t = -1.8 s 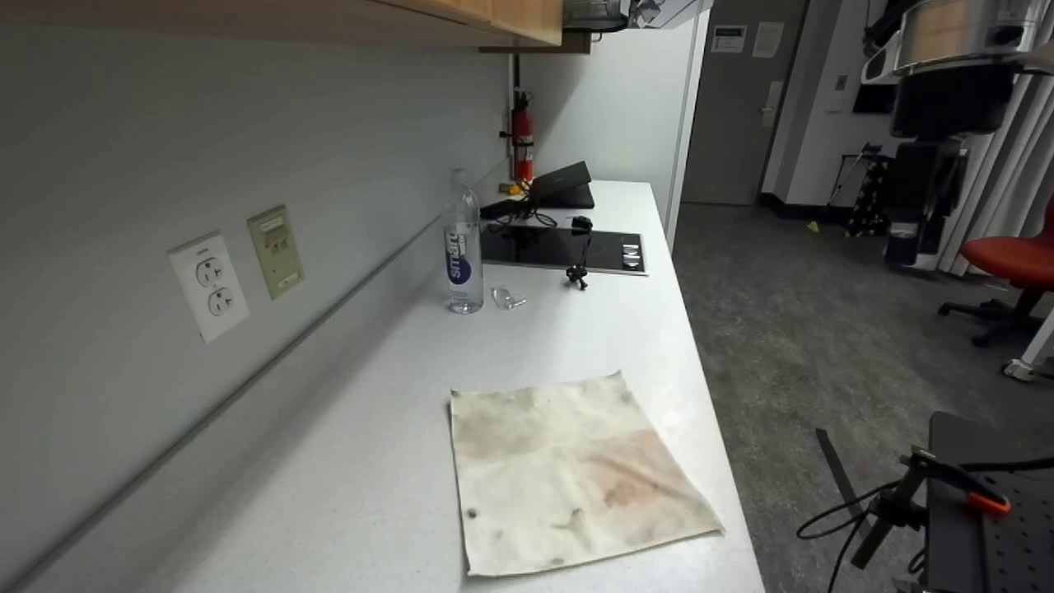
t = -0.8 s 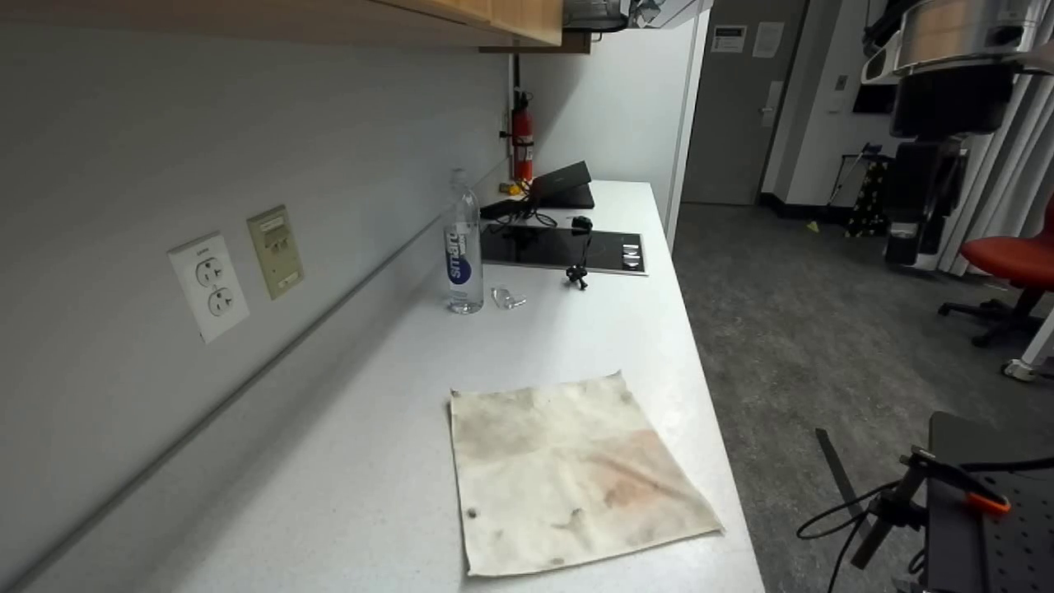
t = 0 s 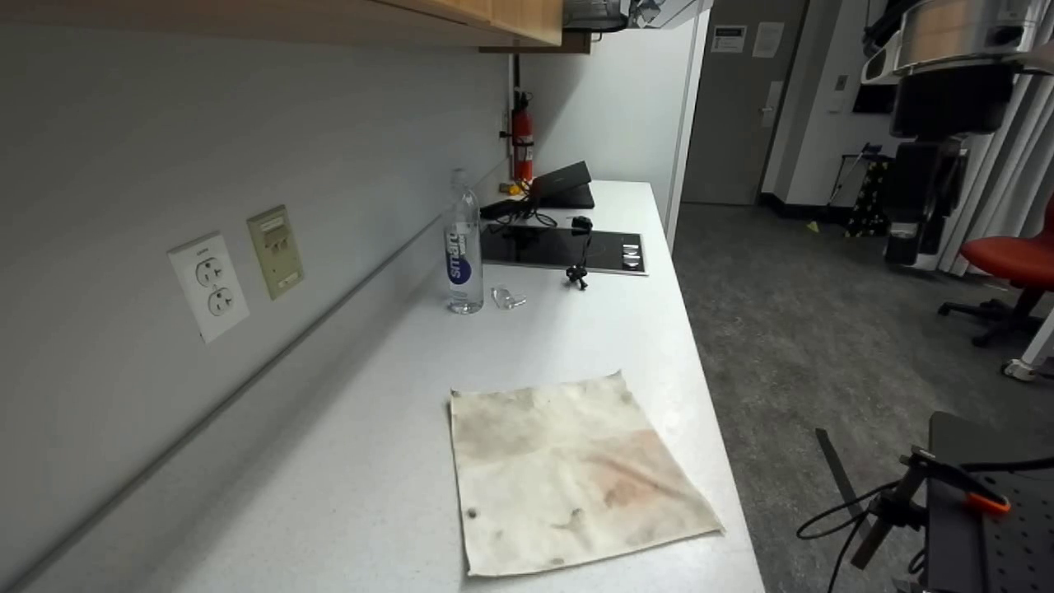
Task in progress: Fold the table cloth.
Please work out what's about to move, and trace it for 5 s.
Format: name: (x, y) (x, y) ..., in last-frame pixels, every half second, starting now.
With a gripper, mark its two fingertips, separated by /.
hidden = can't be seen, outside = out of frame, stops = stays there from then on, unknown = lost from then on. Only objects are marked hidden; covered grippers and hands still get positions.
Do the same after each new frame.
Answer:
gripper: (923, 251)/(900, 262) (923, 251)/(899, 263) (919, 251)/(896, 263) (919, 252)/(896, 264) (906, 253)/(885, 264) (835, 287)/(810, 303) (827, 287)/(803, 304) (772, 295)/(752, 321) (761, 299)/(742, 327) (724, 290)/(697, 310) (682, 308)/(655, 324)

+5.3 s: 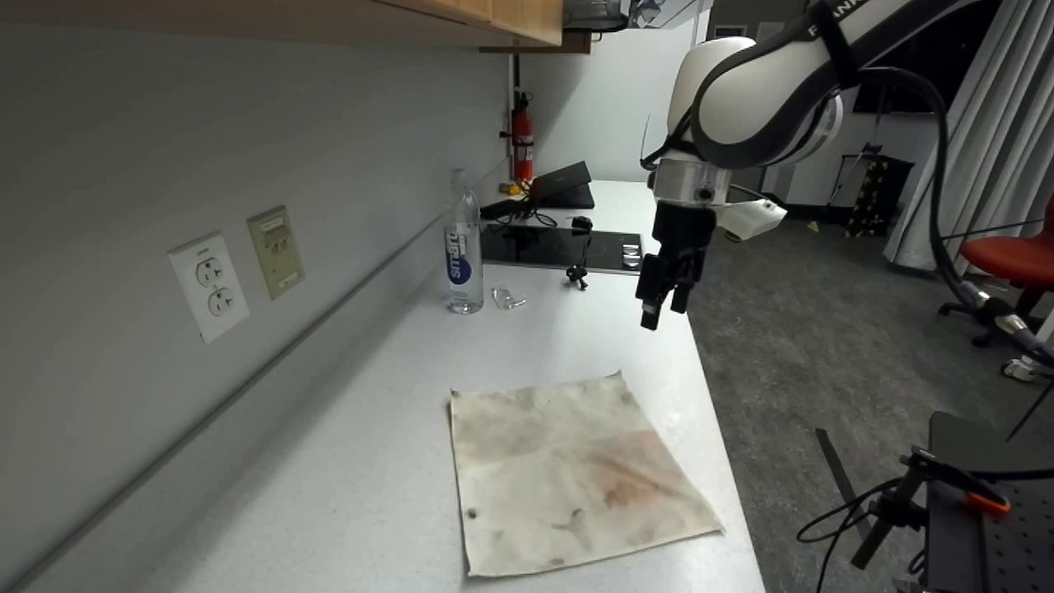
gripper: (678, 311)/(652, 327) (678, 326)/(651, 349) (655, 339)/(632, 363) (656, 341)/(634, 366) (646, 348)/(626, 375) (634, 355)/(616, 382) (623, 366)/(606, 393) (614, 370)/(602, 388) (604, 377)/(603, 379) (598, 368)/(598, 369) (579, 390)/(579, 392)

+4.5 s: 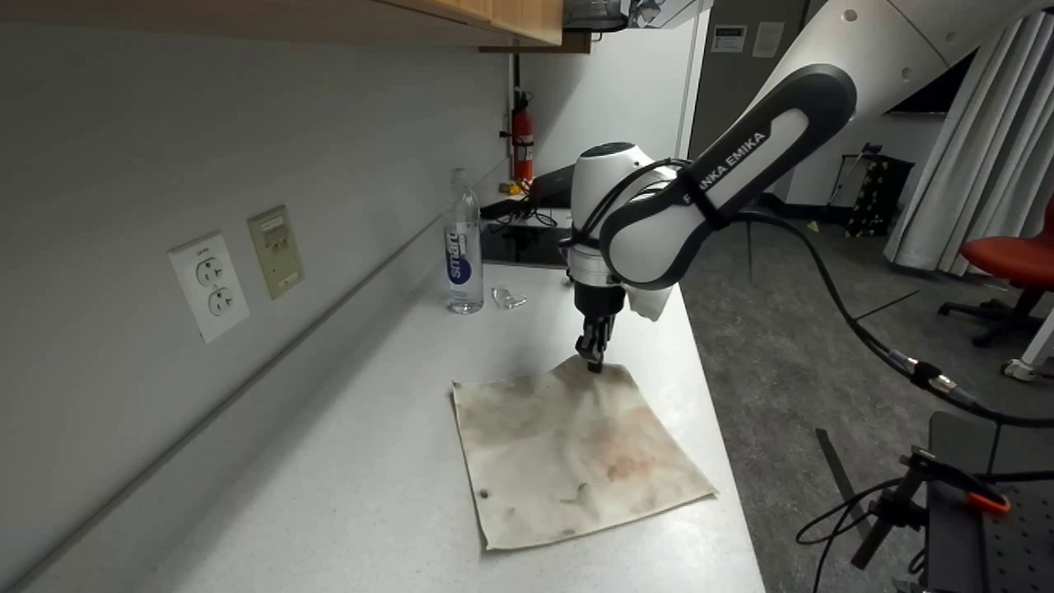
stained beige cloth: (570, 453) (567, 464) (564, 468) (561, 471) (558, 475) (555, 478) stops
gripper: (597, 368)/(597, 369) (578, 393)/(577, 394) (564, 421)/(564, 423) (549, 436)/(549, 437) (536, 454)/(536, 456) (530, 469)/(530, 471) (551, 477)/(551, 479) (541, 483)/(541, 485) (518, 487)/(517, 490) (515, 494)/(515, 497) (509, 495)/(506, 533)

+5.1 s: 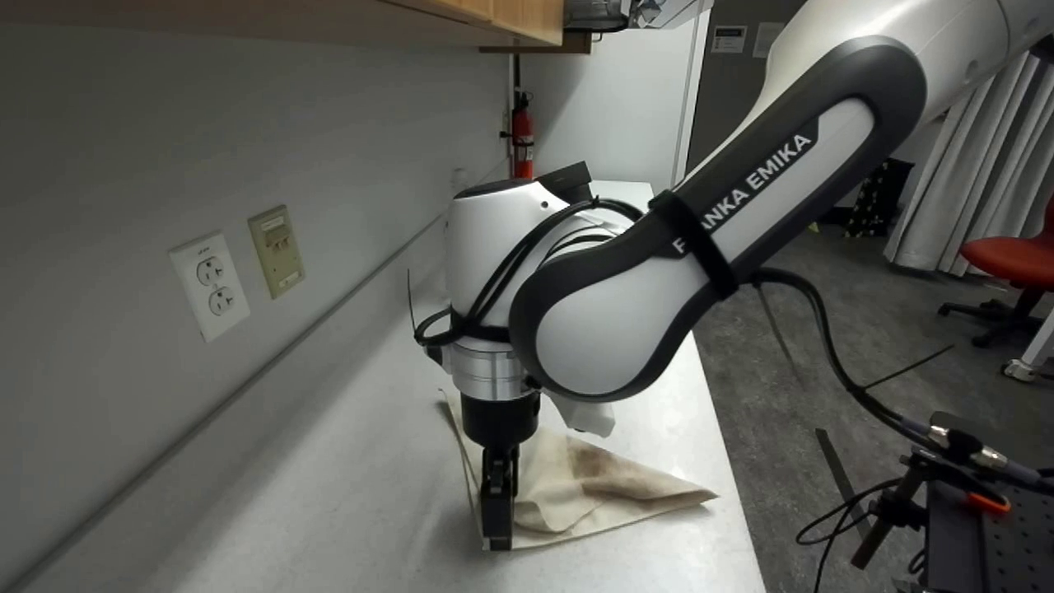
gripper: (507, 492)/(503, 540) (512, 482)/(508, 547) (545, 500)/(542, 565) (536, 530)/outside (557, 513)/(564, 585) (626, 441)/(644, 503) (675, 407)/(690, 461) (670, 423)/(677, 475) (672, 427)/(678, 479) (684, 456)/(692, 509) (689, 483)/(693, 515)

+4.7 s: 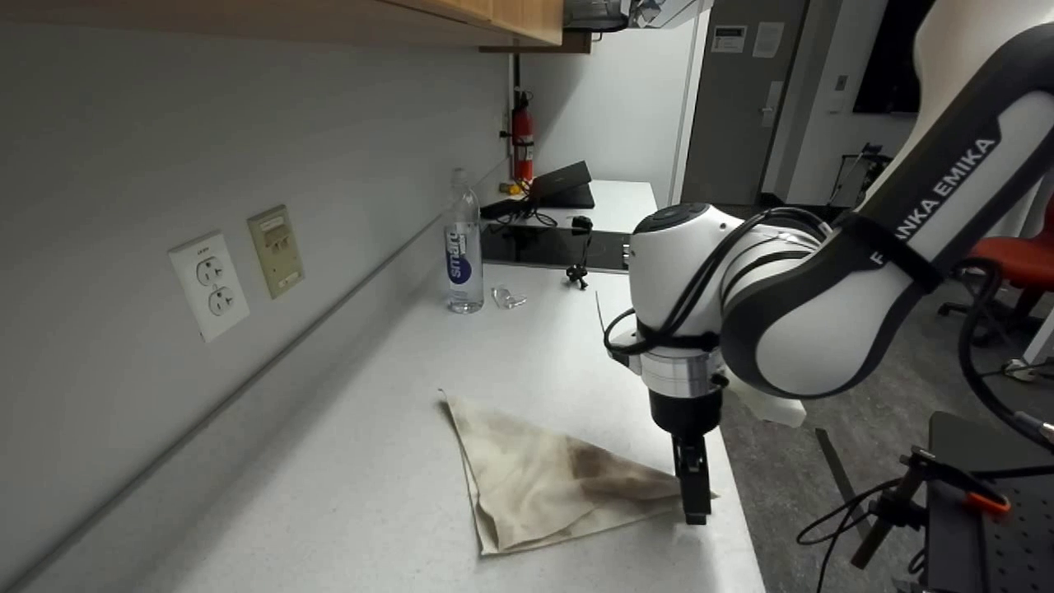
stained beige cloth: (548, 481) (549, 481) (552, 481) (572, 483) (593, 484) (612, 486) (599, 486) (584, 482) (575, 478) stops
gripper: (687, 466)/(696, 517) (688, 490)/(691, 510) (692, 498)/(692, 500) (755, 515)/(756, 517) (776, 512)/(777, 514) (726, 432)/(727, 434) (668, 428)/(668, 430) (607, 434)/(607, 436) (579, 420)/(579, 422) (573, 407)/(568, 430) (571, 390)/(560, 437)

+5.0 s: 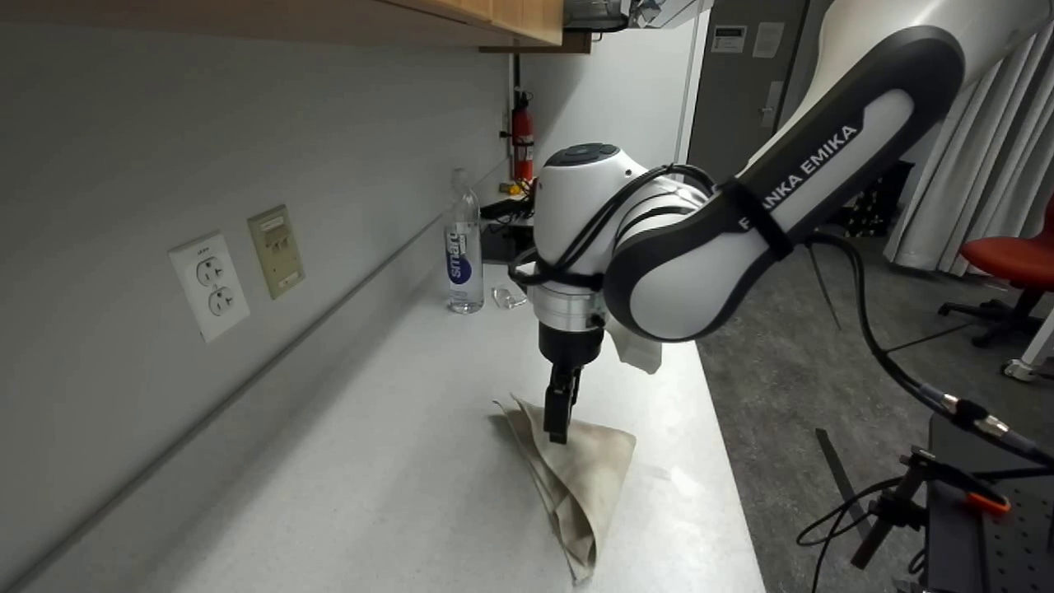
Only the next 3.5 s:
gripper: (571, 390)/(560, 437) (592, 395)/(586, 446) (621, 383)/(620, 436) (633, 365)/(638, 425) (638, 342)/(648, 407) stops

